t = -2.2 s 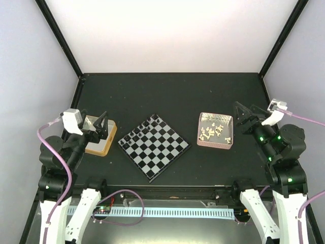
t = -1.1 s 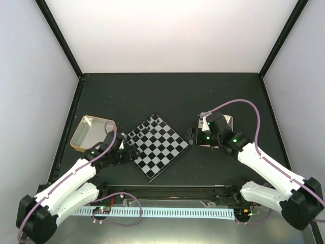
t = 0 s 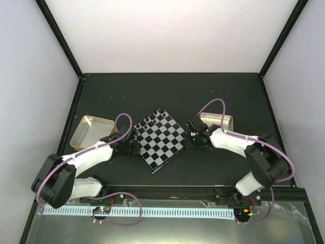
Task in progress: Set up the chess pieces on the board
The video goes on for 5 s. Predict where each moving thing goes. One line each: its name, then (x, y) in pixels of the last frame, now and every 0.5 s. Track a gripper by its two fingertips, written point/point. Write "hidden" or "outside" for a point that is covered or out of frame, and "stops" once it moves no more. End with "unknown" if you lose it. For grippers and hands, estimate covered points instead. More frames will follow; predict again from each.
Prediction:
left gripper: (136, 141)/(140, 151) (133, 132)/(138, 144) (133, 127)/(137, 139) (134, 126)/(138, 139) (136, 126)/(139, 139) (136, 126)/(139, 139) (134, 127)/(137, 140) (133, 128)/(136, 142) stops
right gripper: (185, 145)/(186, 135) (193, 134)/(195, 125) (204, 129)/(206, 122) (211, 132)/(214, 126) (210, 131)/(213, 126) (209, 128)/(211, 125) (193, 131)/(194, 128) (182, 134)/(183, 131) (181, 134)/(184, 130) (181, 131)/(183, 126) (182, 129)/(184, 124)

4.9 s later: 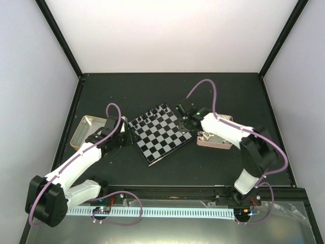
right gripper: (180, 129)/(182, 124) (194, 129)/(197, 125) (206, 129)/(209, 126) (204, 128)/(206, 126) (188, 126)/(189, 123) (176, 134)/(178, 131) (177, 136)/(179, 133) (176, 135)/(179, 130) (184, 125)/(187, 121) (206, 124)/(210, 120) (209, 124)/(212, 121)

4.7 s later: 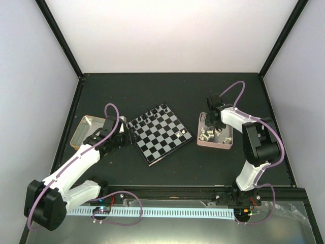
left gripper: (132, 129)/(135, 142) (132, 129)/(135, 142) (132, 129)/(135, 142) (132, 129)/(135, 142) (132, 129)/(135, 142) (132, 129)/(135, 142) (131, 129)/(135, 142) (129, 128)/(136, 136) (125, 127)/(133, 133) (122, 126)/(130, 131) (120, 125)/(128, 128)
right gripper: (210, 126)/(214, 123) (208, 123)/(211, 120) (195, 124)/(196, 121) (172, 139)/(174, 136) (172, 139)/(174, 136) (171, 139)/(175, 135) (178, 132)/(180, 127) (196, 130)/(199, 125) (201, 131)/(204, 127) (192, 134)/(195, 131) (181, 139)/(183, 135)

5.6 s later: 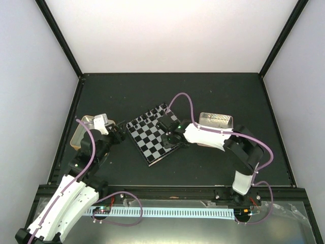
right gripper: (166, 144)/(168, 141) (166, 142)/(169, 139) (165, 142)/(169, 138) (169, 133)/(172, 128) (200, 129)/(203, 124) (202, 131)/(205, 127) (202, 131)/(205, 128) (185, 127)/(187, 124) (162, 143)/(165, 140) stops

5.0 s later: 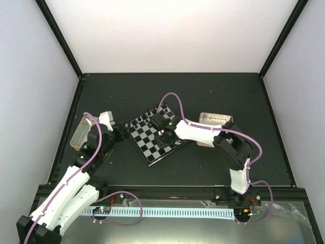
tall white chess piece: hidden hidden (218, 133) hidden hidden (197, 119) (175, 127) hidden hidden (160, 138) hidden
left gripper: (123, 123)/(131, 126) (123, 123)/(131, 126) (123, 123)/(132, 126) (124, 123)/(133, 126) (128, 122)/(136, 126) (140, 121)/(145, 126) (160, 125)/(161, 132) (168, 130)/(168, 134) (166, 132)/(166, 134) (158, 138)/(159, 141) (157, 151)/(160, 153)
right gripper: (161, 145)/(165, 142) (184, 130)/(186, 125) (214, 132)/(217, 127) (215, 135)/(219, 132) (214, 131)/(216, 128) (202, 124)/(204, 122) (176, 130)/(177, 127) (166, 135)/(167, 131) (168, 138)/(169, 130) (180, 142)/(182, 135) (190, 145)/(190, 135)

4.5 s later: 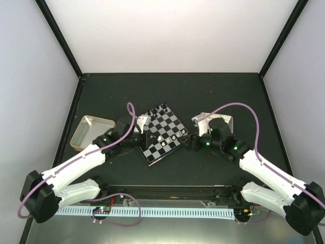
tall white chess piece: (160, 138) hidden hidden hidden hidden (161, 151) stops
left gripper: (158, 137)/(159, 140) (157, 151)/(160, 153) (159, 150)/(163, 153) (159, 150)/(163, 153) (159, 149)/(164, 153) (162, 127)/(164, 133) (156, 120)/(156, 128) stops
right gripper: (179, 142)/(181, 135) (190, 145)/(190, 135) (190, 145)/(190, 135) (191, 145)/(191, 135) (193, 145)/(194, 135) (207, 136)/(210, 128) (206, 133)/(209, 128) stops

